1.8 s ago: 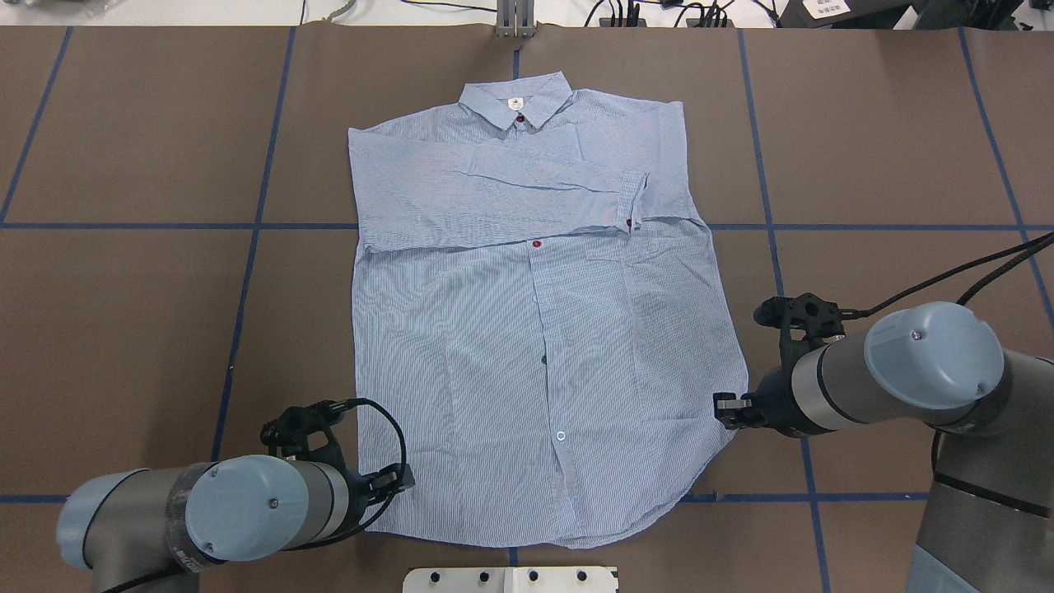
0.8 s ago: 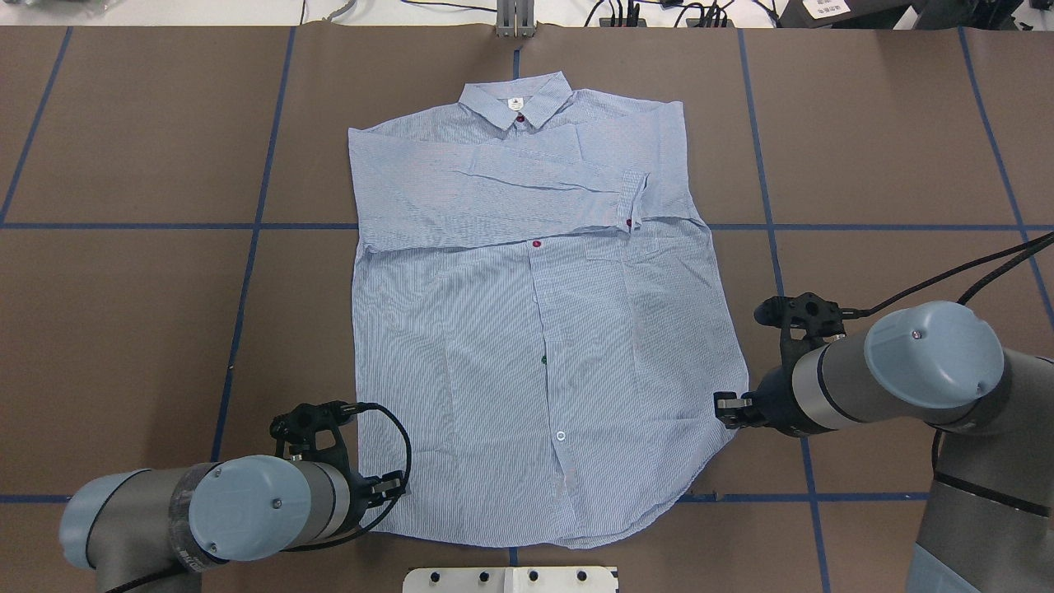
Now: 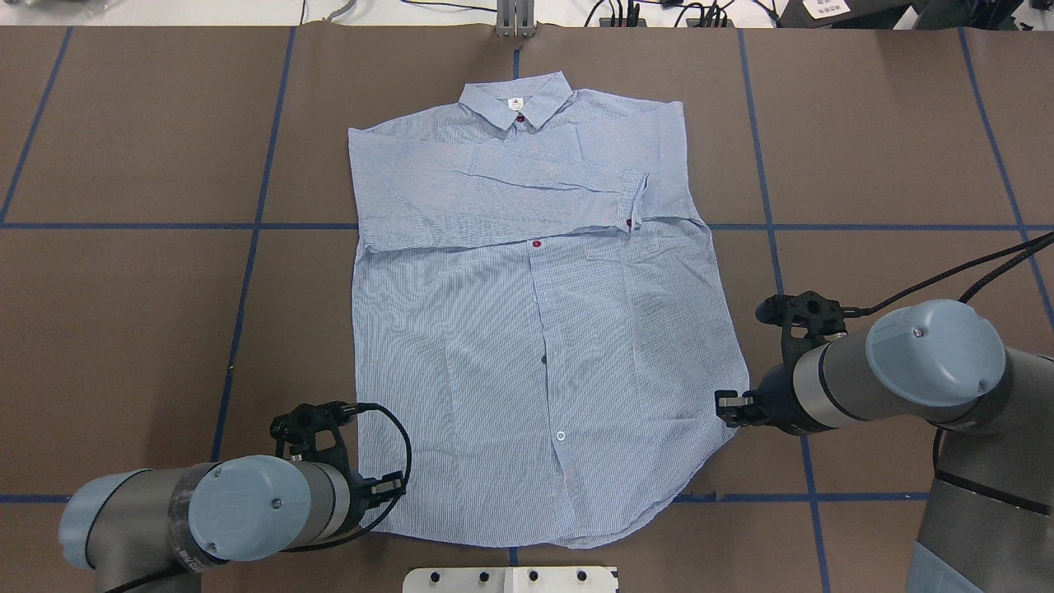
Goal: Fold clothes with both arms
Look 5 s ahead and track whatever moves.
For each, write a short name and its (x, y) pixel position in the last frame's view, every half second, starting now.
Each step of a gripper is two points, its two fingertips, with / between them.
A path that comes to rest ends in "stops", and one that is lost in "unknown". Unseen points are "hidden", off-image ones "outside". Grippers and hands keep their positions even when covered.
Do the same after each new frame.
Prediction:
light blue striped shirt: (537, 320) (537, 320) (537, 320) (537, 320) (535, 320) (532, 325) (528, 333) stops
robot's left gripper: (355, 499)/(390, 490) (361, 498)/(385, 491) (362, 497)/(383, 491) (370, 494)/(376, 493) (372, 488)/(373, 488) (360, 491)/(361, 491) (339, 492)/(340, 492) (314, 495)/(315, 495) stops
robot's right gripper: (730, 419)/(731, 419) (731, 418)/(732, 418) (731, 417)/(733, 417) (732, 416)/(733, 417) (726, 405)/(727, 405) (721, 419)/(722, 419) (740, 441)/(741, 441) (747, 445)/(748, 445) (749, 444)/(750, 445) (755, 438)/(756, 439) (758, 432)/(759, 432)

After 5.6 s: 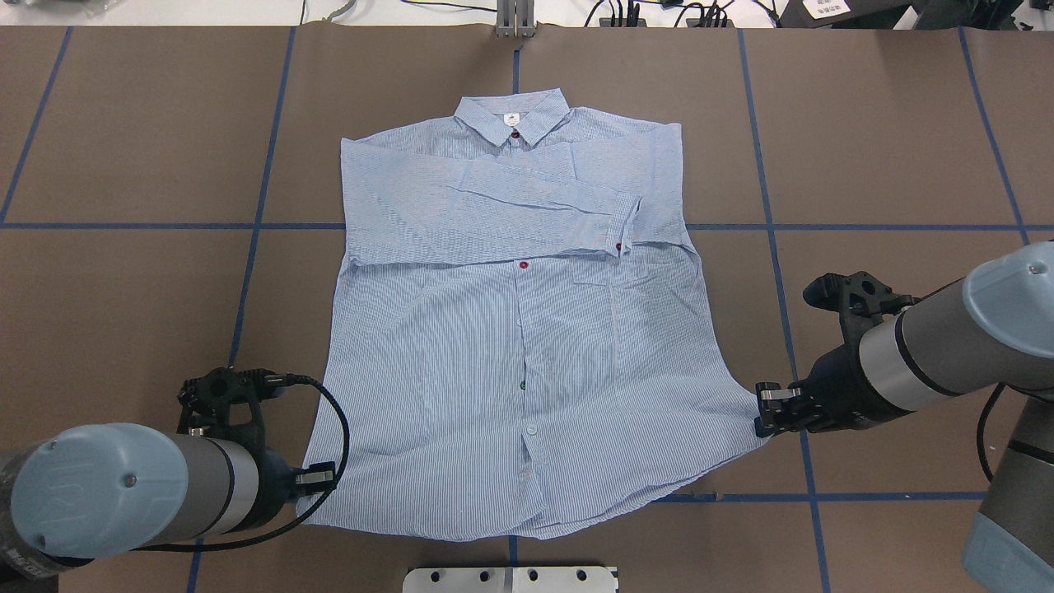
light blue striped shirt: (524, 331) (524, 325) (524, 316) (524, 318) (526, 326) (529, 338) (533, 356) (538, 374) (542, 382) (539, 359) (535, 326)
robot's left gripper: (307, 480)/(308, 480) (309, 477)/(310, 476) (308, 472)/(309, 472) (310, 472)/(311, 472) (332, 477)/(334, 477) (329, 488)/(330, 487) (328, 497)/(329, 497) (318, 515)/(319, 514) (326, 514)/(327, 514) (329, 480)/(330, 480) (336, 429)/(337, 428)
robot's right gripper: (759, 425)/(760, 426) (762, 420)/(763, 420) (764, 414)/(765, 415) (763, 414)/(765, 414) (758, 409)/(759, 410) (775, 420)/(776, 420) (784, 456)/(785, 456) (809, 505)/(810, 505) (799, 467)/(800, 468) (800, 400)/(801, 400) (787, 360)/(788, 361)

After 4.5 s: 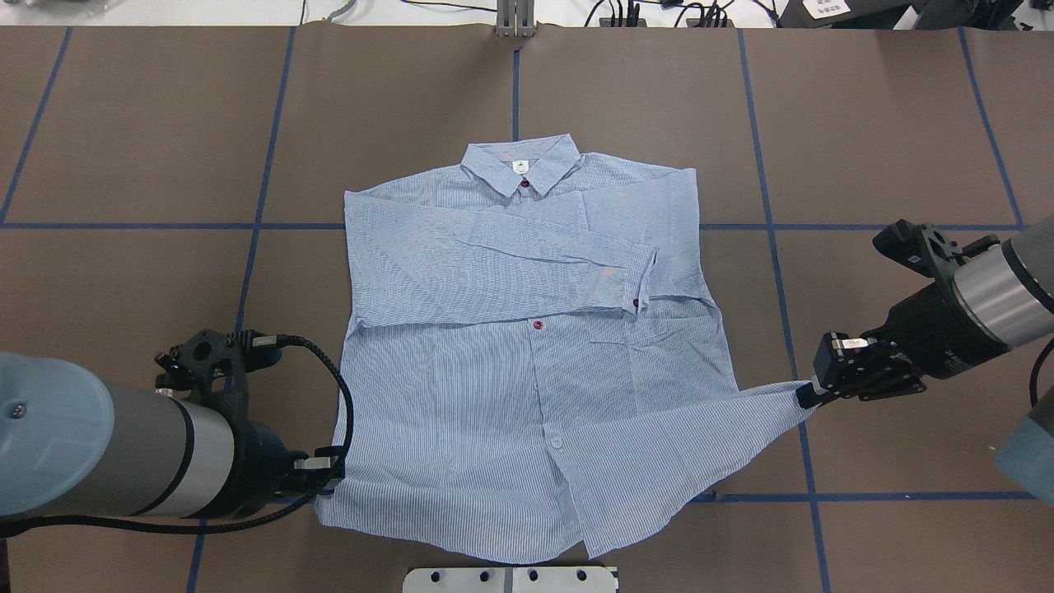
light blue striped shirt: (538, 357) (536, 323) (536, 294) (534, 278) (531, 271) stops
robot's left gripper: (328, 475)/(330, 475) (338, 424)/(339, 424) (334, 357)/(335, 356) (334, 292)/(335, 292) (332, 248)/(333, 248) (341, 220)/(342, 220) (332, 205)/(333, 205) (336, 203)/(337, 203) (339, 202)/(340, 201) stops
robot's right gripper: (800, 397)/(801, 397) (785, 357)/(786, 357) (765, 291)/(766, 292) (742, 211)/(743, 212) (722, 173)/(723, 174) (721, 158)/(722, 158) (725, 156)/(726, 156) (720, 153)/(721, 154) (707, 160)/(709, 161) stops

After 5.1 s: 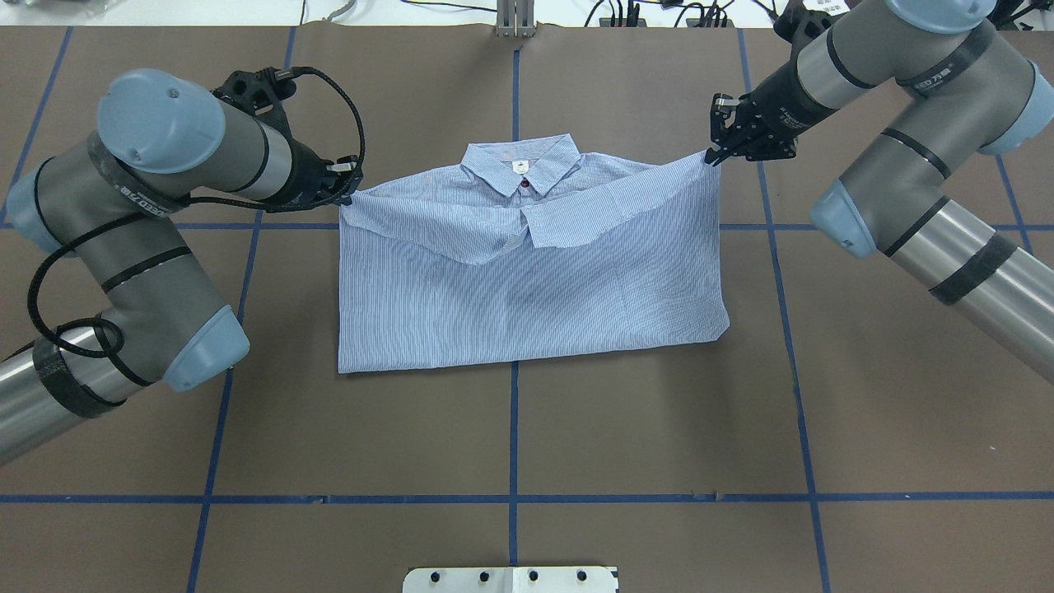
light blue striped shirt: (532, 264) (530, 264) (529, 264) (529, 264) (529, 264) (529, 264) (529, 264) (529, 264) (531, 266) (568, 302) (615, 370)
robot's left gripper: (345, 198)/(346, 198) (344, 199)/(348, 198) (322, 204)/(357, 192) (307, 204)/(366, 183) (308, 200)/(368, 178) (308, 199)/(367, 177) (309, 199)/(368, 177) (309, 199)/(368, 176) (307, 195)/(366, 173) stops
robot's right gripper: (708, 160)/(709, 160) (702, 166)/(703, 166) (695, 159)/(723, 173) (707, 195)/(759, 219) (706, 281)/(759, 298) (685, 313)/(736, 326) (693, 311)/(734, 321) (706, 314)/(723, 318) (721, 327)/(722, 327) (754, 406)/(755, 406) (787, 530)/(788, 530)

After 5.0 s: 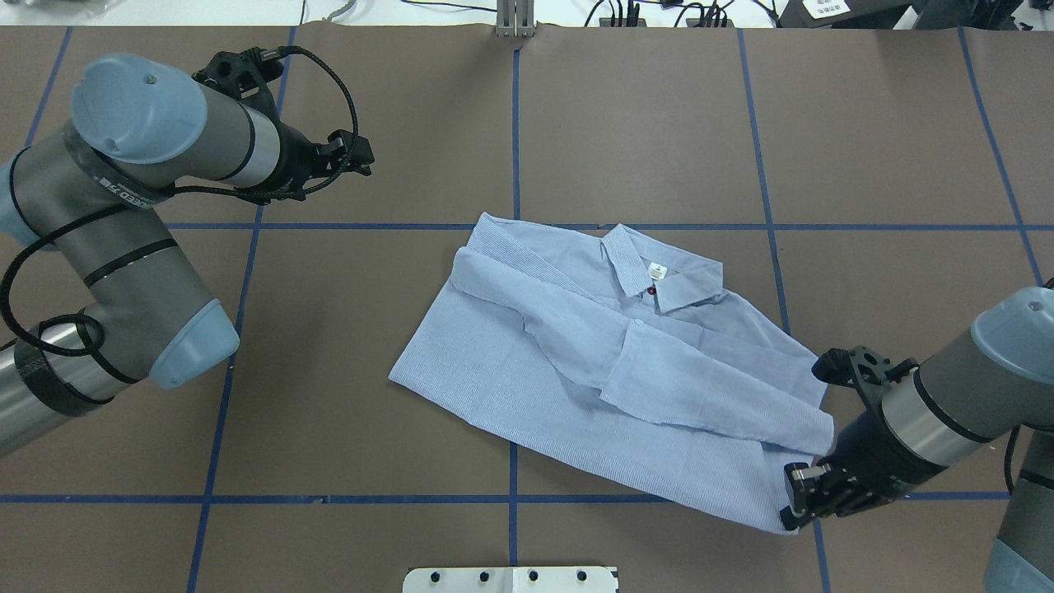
light blue striped shirt: (613, 366) (638, 417) (642, 423) (642, 423) (642, 423) (642, 423) (642, 423) (643, 423) (644, 423) (644, 423) (619, 401)
robot's left gripper: (305, 191)/(364, 169) (305, 190)/(365, 168) (336, 230)/(396, 210) (392, 337)/(451, 316) (407, 386)/(464, 368) (401, 385)/(454, 370) (402, 389)/(451, 374) (408, 400)/(453, 388) (419, 402)/(451, 394) (437, 395)/(437, 395) (418, 319)/(419, 319)
robot's right gripper: (785, 519)/(786, 519) outside (760, 518)/(800, 523) (752, 378)/(809, 395) (751, 341)/(807, 360) (748, 338)/(804, 357) (749, 337)/(805, 357) (750, 336)/(806, 356) (752, 333)/(807, 353) (754, 327)/(810, 348) (763, 303)/(818, 326)

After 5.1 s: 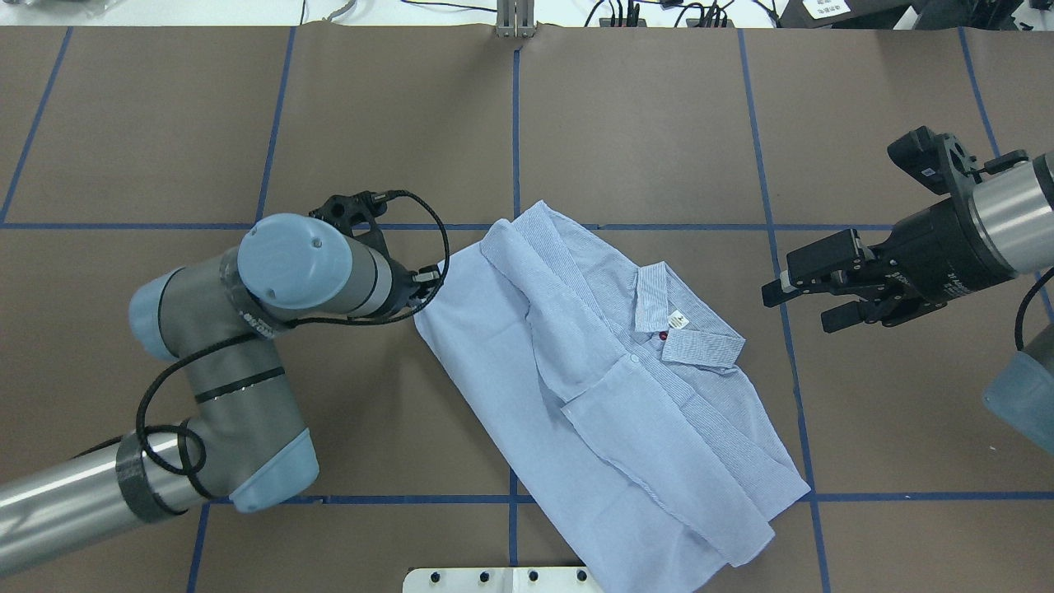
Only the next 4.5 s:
light blue striped shirt: (614, 397) (574, 365) (553, 327) (541, 299) stops
robot's left gripper: (415, 299)/(416, 299) (408, 214)/(408, 214) (443, 161)/(443, 161) (443, 130)/(444, 130) (438, 127)/(439, 127) (427, 121)/(452, 112) (338, 137)/(395, 126) (248, 163)/(314, 160) (187, 204)/(255, 208) (182, 214)/(250, 218)
robot's right gripper: (764, 299)/(819, 323) (763, 289)/(818, 312) (765, 283)/(819, 307) (764, 279)/(819, 304) (764, 274)/(819, 298) (755, 266)/(810, 288) (692, 283)/(752, 297) (577, 282)/(645, 287) (514, 255)/(578, 252) (484, 249)/(544, 240)

